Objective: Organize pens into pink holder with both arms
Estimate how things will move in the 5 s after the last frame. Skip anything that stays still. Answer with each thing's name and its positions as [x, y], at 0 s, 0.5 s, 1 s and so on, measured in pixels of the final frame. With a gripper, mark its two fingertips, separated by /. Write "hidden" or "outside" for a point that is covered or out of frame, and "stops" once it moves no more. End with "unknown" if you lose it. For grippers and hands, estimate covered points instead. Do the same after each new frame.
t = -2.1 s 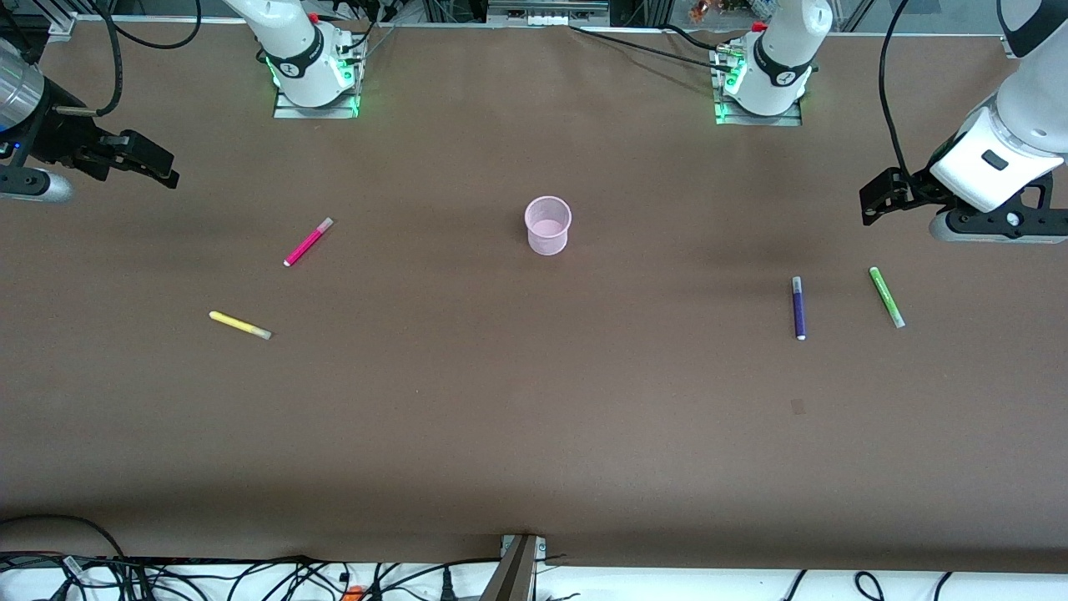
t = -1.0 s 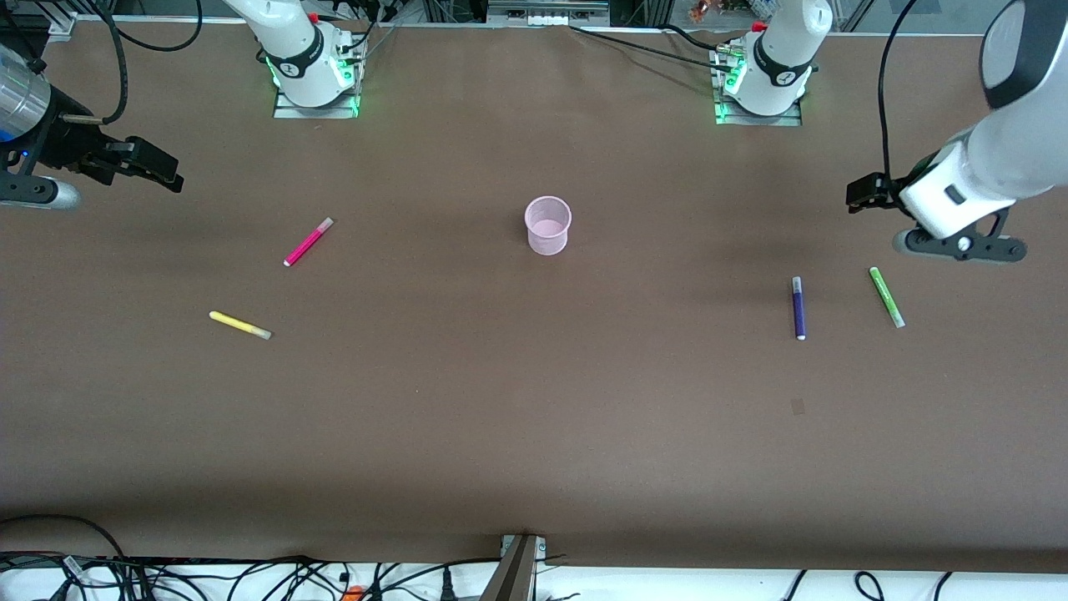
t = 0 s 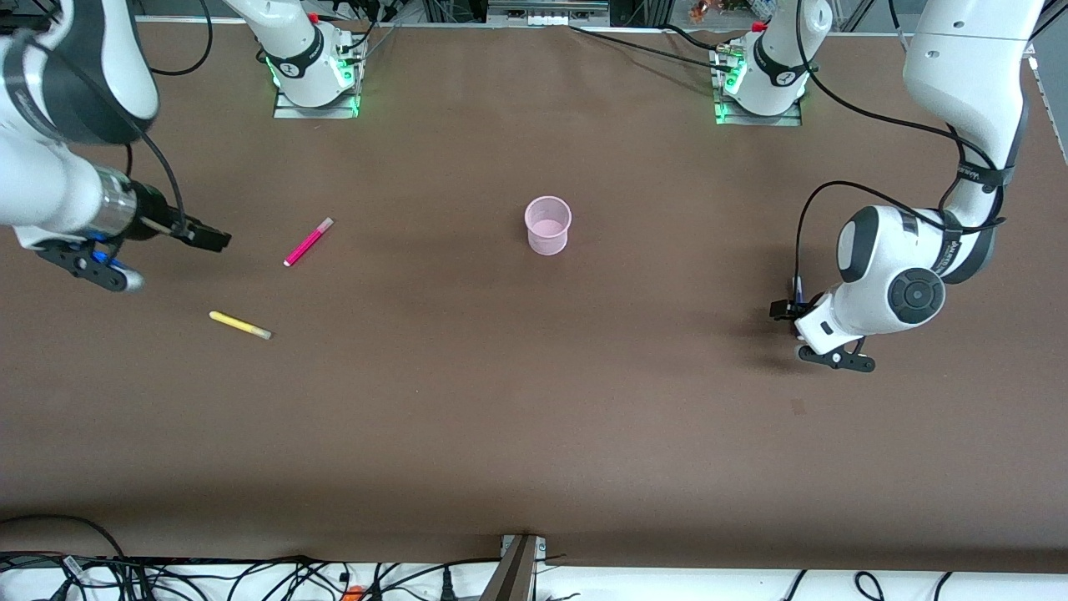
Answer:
purple pen: [798, 307] [798, 307] [807, 307] [807, 307] [765, 282] hidden hidden [521, 222] hidden hidden hidden
robot's left gripper: [776, 315]/[821, 324] [780, 321]/[822, 332] [793, 329]/[811, 334] [800, 331]/[808, 333] [761, 310]/[770, 314] [629, 267]/[635, 273] [512, 225]/[516, 234] [502, 217]/[504, 227] [505, 210]/[505, 219] [509, 198]/[509, 225] [535, 171]/[539, 222]
robot's right gripper: [178, 216]/[226, 241] [231, 233]/[270, 258] [259, 242]/[293, 266] [267, 247]/[299, 270] [273, 248]/[304, 272] [277, 249]/[307, 274] [281, 250]/[310, 274] [286, 248]/[312, 271] [289, 250]/[312, 270] [299, 260]/[304, 264] [292, 253]/[297, 258]

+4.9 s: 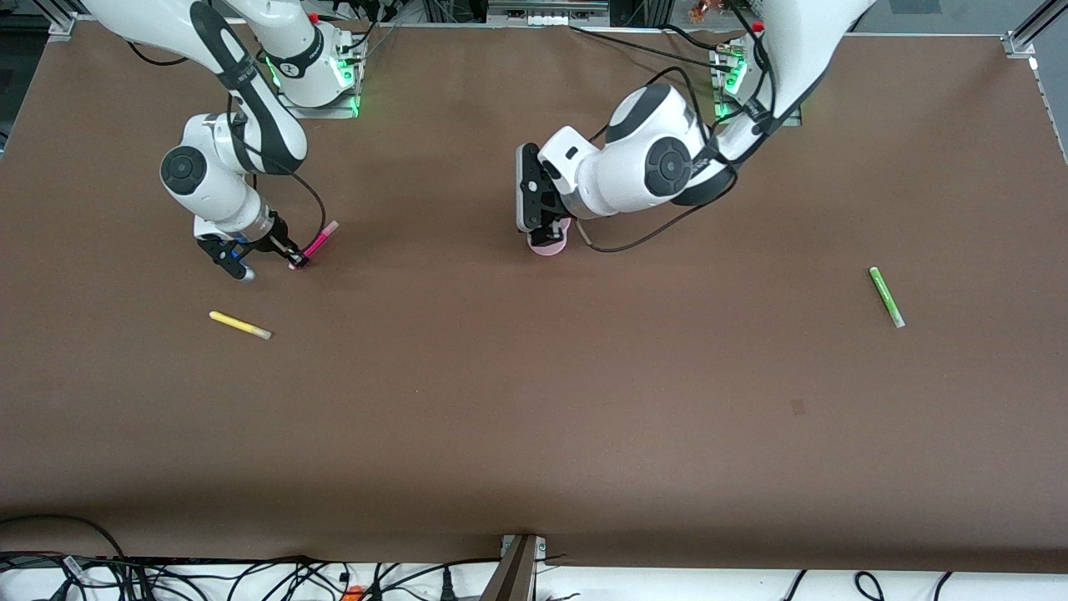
pink pen: [314, 245] [313, 218] [375, 200] [427, 205] [478, 211] [514, 215] [513, 214] [519, 213] [525, 210] [537, 218] [545, 226]
robot's left gripper: [521, 179]/[522, 228] [599, 191]/[620, 237] [738, 255]/[784, 283] [874, 275]/[934, 300] [936, 248]/[1006, 255] [930, 239]/[1000, 241] [916, 225]/[985, 227] [892, 221]/[961, 226] stops
robot's right gripper: [298, 258]/[303, 262] [286, 232]/[293, 237] [349, 212]/[356, 219] [438, 225]/[444, 232] [482, 234]/[487, 241] [493, 221]/[498, 228] [492, 223]/[498, 230] [499, 224]/[505, 230] [508, 216]/[514, 222] [505, 209]/[519, 225] [494, 196]/[524, 230]

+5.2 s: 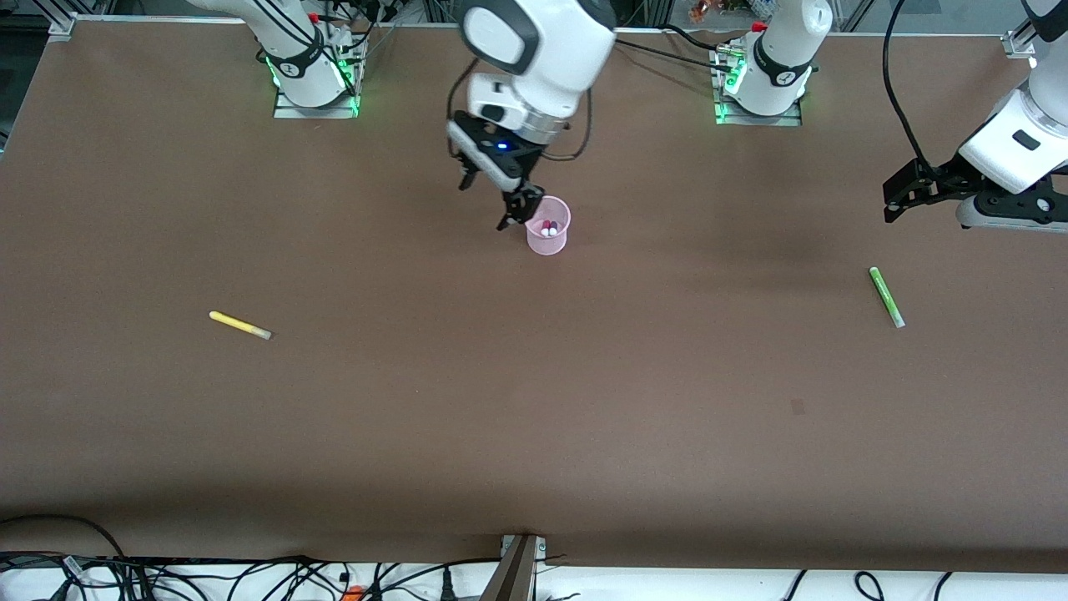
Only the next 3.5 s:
robot's right gripper: [464, 190]/[499, 227] [287, 191]/[344, 219] [175, 216]/[243, 219] [144, 219]/[211, 217] [132, 223]/[198, 222] [115, 226]/[180, 226] [102, 227]/[170, 228] [93, 227]/[161, 230]

